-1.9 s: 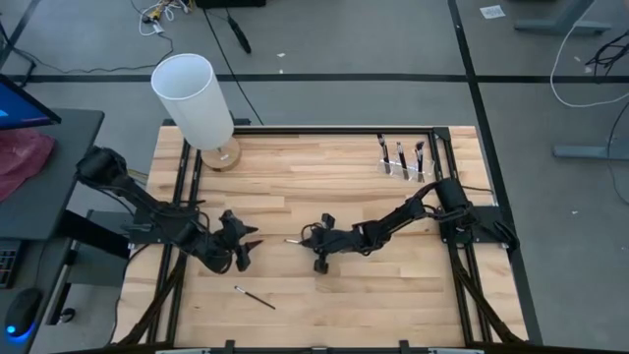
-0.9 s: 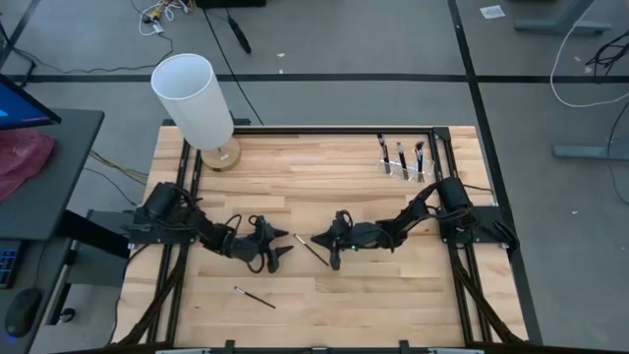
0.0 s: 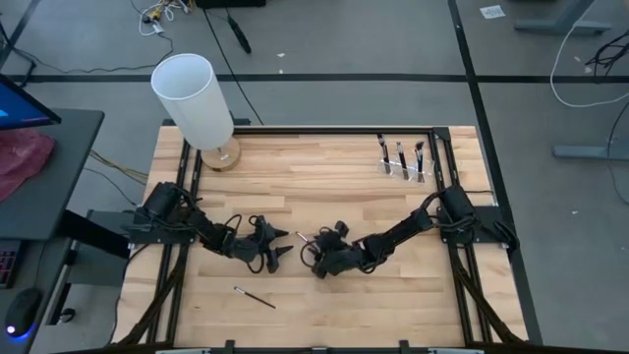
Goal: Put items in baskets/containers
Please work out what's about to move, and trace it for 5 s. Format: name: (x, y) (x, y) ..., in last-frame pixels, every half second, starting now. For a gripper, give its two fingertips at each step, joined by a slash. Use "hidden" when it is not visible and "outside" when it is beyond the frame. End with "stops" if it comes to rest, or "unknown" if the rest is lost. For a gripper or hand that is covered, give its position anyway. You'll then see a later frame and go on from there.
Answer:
thin black brush: (313, 248) (318, 242) (324, 242) (332, 237) (324, 242) (320, 247) (318, 251) (316, 250) (318, 249) (326, 251) (329, 251)
robot's left gripper: (289, 234)/(293, 246) (289, 234)/(294, 247) (290, 237)/(294, 249) (290, 238)/(294, 251) (295, 236)/(299, 249) (311, 238)/(310, 253) (309, 243)/(308, 252) (310, 251)/(309, 252) (321, 246)/(321, 247) (330, 247)/(330, 248) (330, 247)/(330, 250)
robot's right gripper: (309, 250)/(315, 240) (320, 248)/(321, 246) (325, 246)/(325, 246) (329, 236)/(329, 236) (318, 237)/(318, 237) (312, 246)/(312, 246) (312, 250)/(312, 249) (316, 253)/(317, 249) (346, 251)/(349, 239) (328, 259)/(329, 249) (324, 254)/(324, 253)

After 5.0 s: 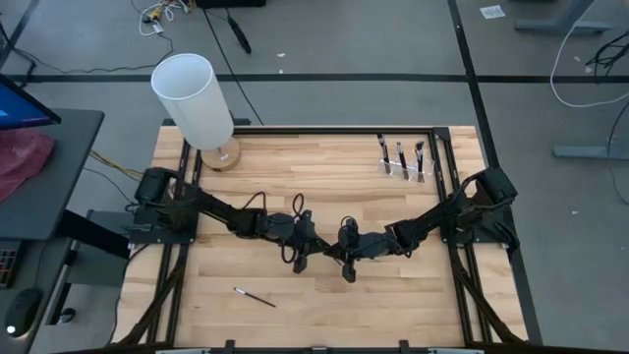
thin black brush: (329, 251) (377, 196) (409, 159) (403, 157) (401, 157) stops
thin black brush: (255, 297) (255, 297) (255, 297) (255, 297) (255, 297) (255, 297) (255, 297) (255, 297) (256, 296) (263, 292) (271, 288)
robot's left gripper: (330, 247)/(330, 250) (304, 220)/(306, 232) (309, 228)/(312, 242) (307, 225)/(311, 238) (300, 223)/(304, 233) (282, 220)/(286, 229) (256, 241)/(260, 250) (233, 304)/(240, 309) (239, 295)/(245, 299) (253, 263)/(255, 264) (264, 275)/(265, 276)
robot's right gripper: (324, 254)/(324, 253) (346, 207)/(346, 207) (400, 144)/(400, 144) (400, 147)/(401, 147) (398, 155)/(402, 154) (383, 145)/(392, 140) (346, 194)/(350, 187) (330, 210)/(333, 204) stops

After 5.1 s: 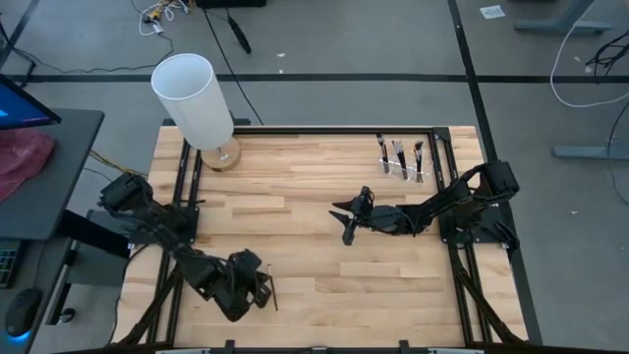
thin black brush: (272, 287) (276, 287) (272, 287) (267, 288) (261, 286) (258, 271) (261, 262) stops
robot's left gripper: (267, 276)/(268, 277) (270, 275)/(278, 285) (266, 273)/(277, 284) (264, 279)/(268, 283) (267, 276)/(267, 277) (264, 263)/(264, 263) (270, 253)/(271, 254) (270, 251)/(273, 256) (270, 249)/(272, 252) (270, 247)/(271, 248) (270, 253)/(271, 254)

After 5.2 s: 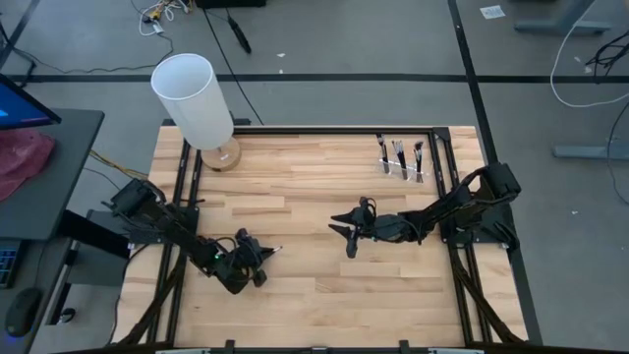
thin black brush: (260, 257) (268, 250) (282, 242) (296, 235) (295, 236) (297, 235) (316, 228) (356, 188) (388, 151) (384, 152) (382, 156)
robot's left gripper: (272, 251)/(273, 252) (280, 243)/(280, 244) (303, 234)/(303, 235) (309, 232)/(309, 233) (308, 233)/(308, 234) (308, 234)/(308, 235) (309, 227)/(309, 232) (308, 222)/(310, 235) stops
robot's right gripper: (329, 225)/(331, 218) (328, 231)/(330, 224) (325, 245)/(326, 238) (312, 237)/(314, 226) (311, 237)/(313, 226) (307, 237)/(308, 232) (310, 231)/(310, 230) (358, 180)/(358, 180) (385, 138)/(386, 137) (382, 145)/(382, 145) (381, 151)/(384, 148)

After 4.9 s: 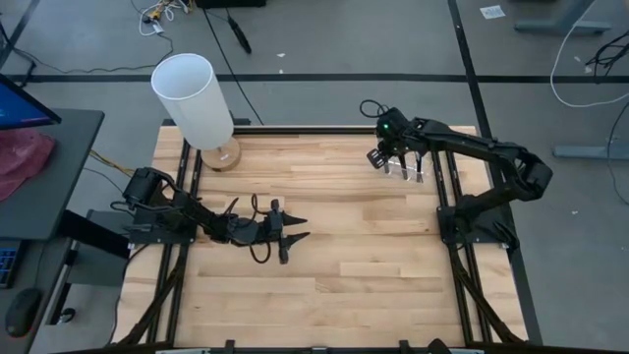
robot's left gripper: (308, 221)/(310, 232) (308, 221)/(310, 232) (307, 220)/(310, 231) (303, 215)/(306, 227) (269, 193)/(270, 202) (258, 180)/(258, 188) (248, 188)/(249, 190) stops
robot's right gripper: (380, 149)/(382, 148) (384, 143)/(393, 138) (357, 192)/(360, 182) (377, 232)/(374, 227) (387, 221)/(386, 219) (388, 220)/(387, 218) (388, 222)/(387, 220) (395, 214)/(395, 214) (392, 205)/(392, 205) stops

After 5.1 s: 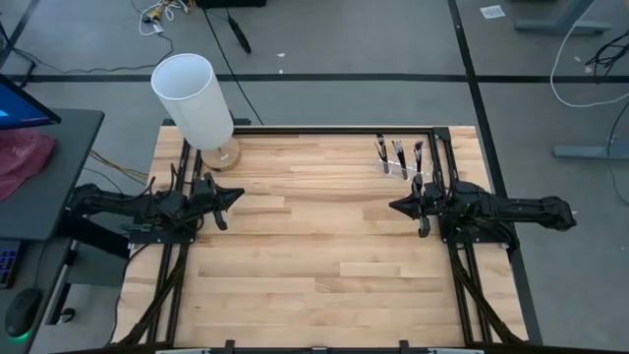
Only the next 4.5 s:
robot's left gripper: (244, 190)/(244, 191) (240, 182)/(240, 183) (239, 176)/(239, 177) (245, 194)/(245, 195) (245, 198)/(245, 198) (245, 209)/(245, 210) stops

